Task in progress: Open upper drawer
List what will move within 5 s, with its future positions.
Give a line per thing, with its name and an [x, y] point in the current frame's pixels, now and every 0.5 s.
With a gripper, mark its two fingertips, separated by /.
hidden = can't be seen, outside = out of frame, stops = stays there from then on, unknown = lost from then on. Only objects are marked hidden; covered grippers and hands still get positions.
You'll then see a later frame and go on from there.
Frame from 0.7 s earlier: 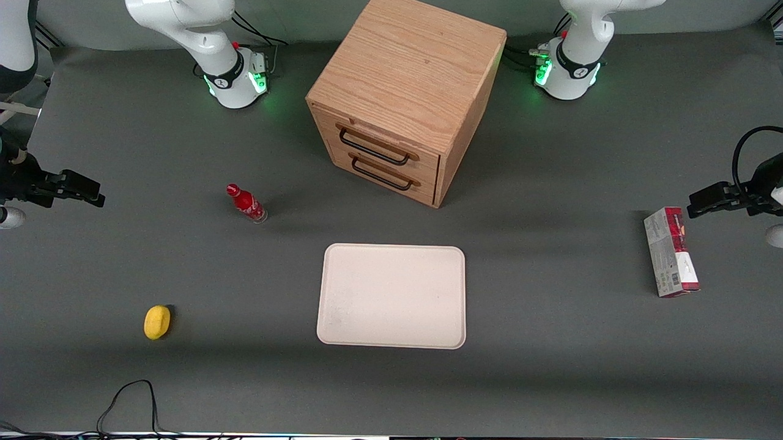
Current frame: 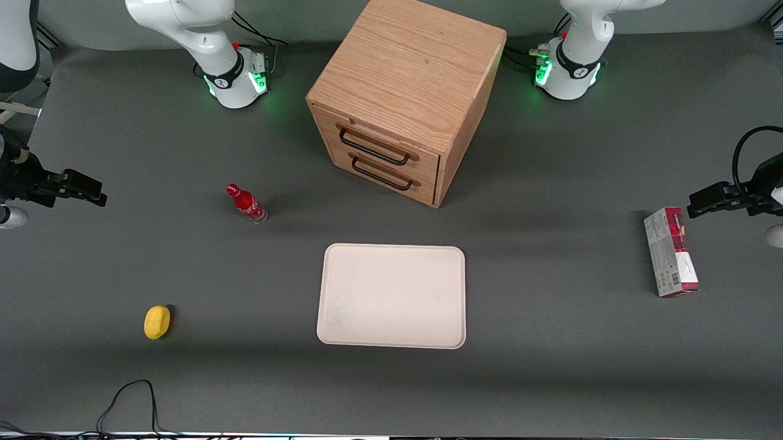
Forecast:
gripper: [56, 203]/[104, 203] [83, 206]/[131, 201] [183, 206]/[229, 188] [291, 186]/[328, 160] [339, 162]/[370, 131] [343, 165]/[364, 128] [346, 164]/[364, 126] [349, 177]/[367, 141] [356, 179]/[373, 145] [356, 186]/[373, 152] [350, 195]/[368, 162]

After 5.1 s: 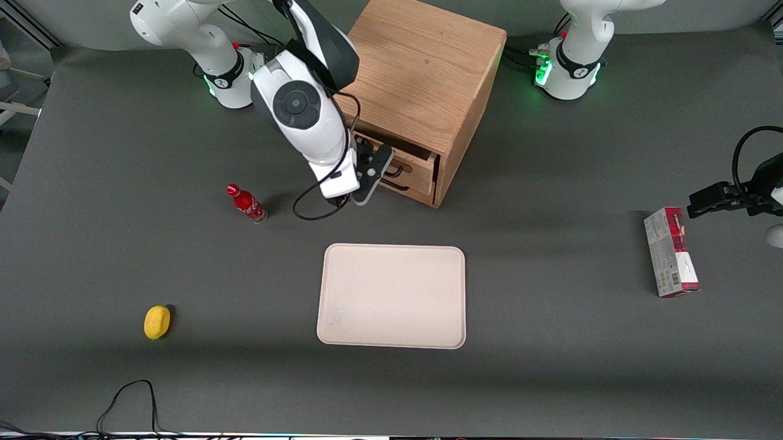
upper wooden drawer with black handle: [396, 106] [384, 129] [371, 152] [363, 167] [356, 181] [353, 187] stops
gripper: [347, 199]/[366, 167] [336, 225]/[358, 193] [319, 246]/[343, 214] [303, 262]/[329, 230] [292, 274]/[319, 244] [287, 282]/[315, 251] [275, 279]/[305, 245] [211, 256]/[253, 224] [125, 238]/[176, 217] [49, 226]/[97, 215] [52, 218]/[99, 210]

